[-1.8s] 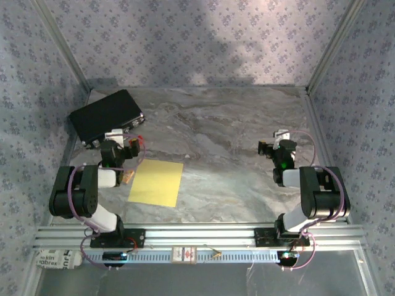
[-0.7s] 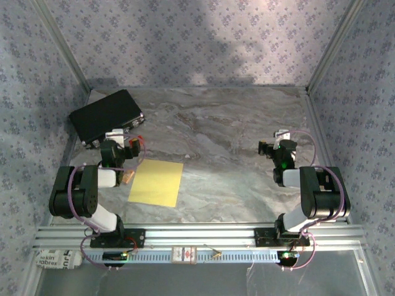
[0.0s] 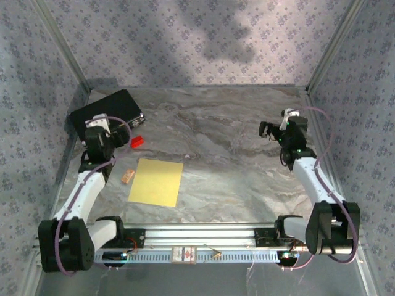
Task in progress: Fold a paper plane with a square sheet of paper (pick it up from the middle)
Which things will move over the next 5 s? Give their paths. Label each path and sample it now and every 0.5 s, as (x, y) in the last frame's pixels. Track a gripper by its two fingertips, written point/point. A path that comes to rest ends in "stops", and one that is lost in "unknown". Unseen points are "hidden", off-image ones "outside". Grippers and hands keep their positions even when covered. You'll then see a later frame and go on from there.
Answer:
yellow square paper sheet: (156, 182) (156, 182) (156, 182) (163, 181) (177, 177) (183, 176) (185, 176) (187, 175) (194, 173) stops
robot's left gripper: (101, 133)/(123, 126) (121, 155)/(137, 145) (149, 182)/(163, 177) (157, 184)/(170, 182) (176, 178)/(191, 176) (169, 163)/(190, 168) (167, 170)/(185, 173) (173, 173)/(190, 173) (182, 172)/(199, 171) (185, 166)/(202, 165) (185, 170)/(203, 170)
robot's right gripper: (265, 125)/(286, 128) (238, 143)/(255, 149) (216, 156)/(234, 159) (213, 158)/(231, 161) (216, 157)/(235, 161) (220, 156)/(239, 160) (223, 157)/(242, 162) (227, 157)/(246, 163) (236, 157)/(253, 166) stops

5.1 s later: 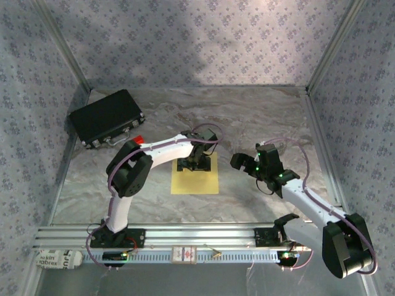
yellow square paper sheet: (195, 173) (195, 173) (195, 173) (195, 173) (195, 173) (196, 172) (198, 172) (202, 169) (211, 165) (218, 164) (216, 168)
robot's left gripper: (185, 170)/(203, 170) (184, 170)/(203, 170) (184, 172)/(203, 171) (184, 172)/(203, 172) (185, 172)/(203, 171) (188, 171)/(202, 171) (193, 171)/(202, 171) (198, 168)/(205, 167) (206, 162)/(212, 159) (212, 164)/(217, 161) (210, 169)/(215, 165)
robot's right gripper: (234, 160)/(251, 167) (234, 160)/(251, 167) (234, 162)/(252, 169) (235, 162)/(252, 170) (236, 162)/(253, 170) (236, 160)/(253, 169) (237, 158)/(255, 167) (243, 152)/(260, 163) (237, 150)/(255, 157) (235, 157)/(252, 166) (230, 154)/(244, 162)

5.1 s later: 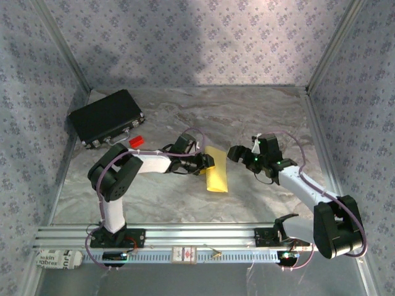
robot's left gripper: (209, 169)/(215, 166) (202, 170)/(211, 166) (198, 170)/(206, 167) (197, 170)/(205, 168) stops

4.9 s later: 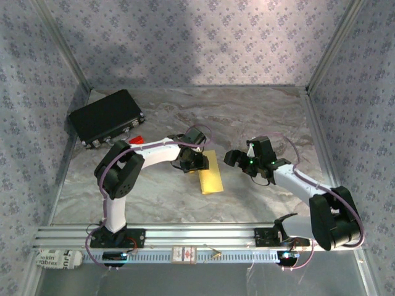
robot's left gripper: (194, 171)/(205, 169) (194, 171)/(205, 169) (194, 171)/(205, 170) (194, 171)/(205, 170) (194, 170)/(206, 168) (206, 163)/(206, 163) (206, 170)/(206, 170) (202, 174)/(202, 174) (200, 164)/(201, 164) (199, 167)/(199, 167) (200, 161)/(200, 161)
robot's right gripper: (226, 159)/(240, 167) (221, 167)/(228, 170) (215, 169)/(215, 169) stops

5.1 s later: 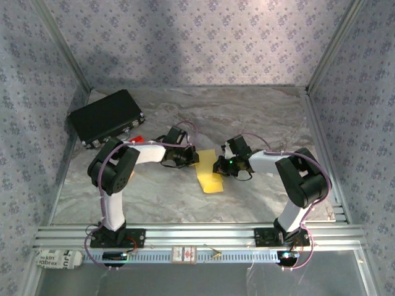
robot's left gripper: (199, 162)/(199, 162) (198, 159)/(198, 159) (197, 158)/(197, 158) (195, 154)/(195, 154) (194, 150)/(194, 150) (195, 147)/(195, 147) (205, 170)/(205, 170) (202, 176)/(202, 176) (202, 175)/(202, 175) (202, 183)/(202, 183) (200, 183)/(200, 183)

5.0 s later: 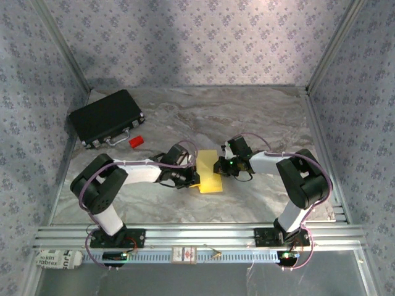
robot's left gripper: (200, 183)/(200, 183) (204, 186)/(204, 186) (201, 189)/(201, 189) (205, 187)/(205, 187) (202, 194)/(202, 194) (200, 181)/(200, 181) (202, 185)/(202, 185) (203, 181)/(203, 181) (203, 178)/(203, 178) (203, 170)/(203, 170) (202, 170)/(202, 170)

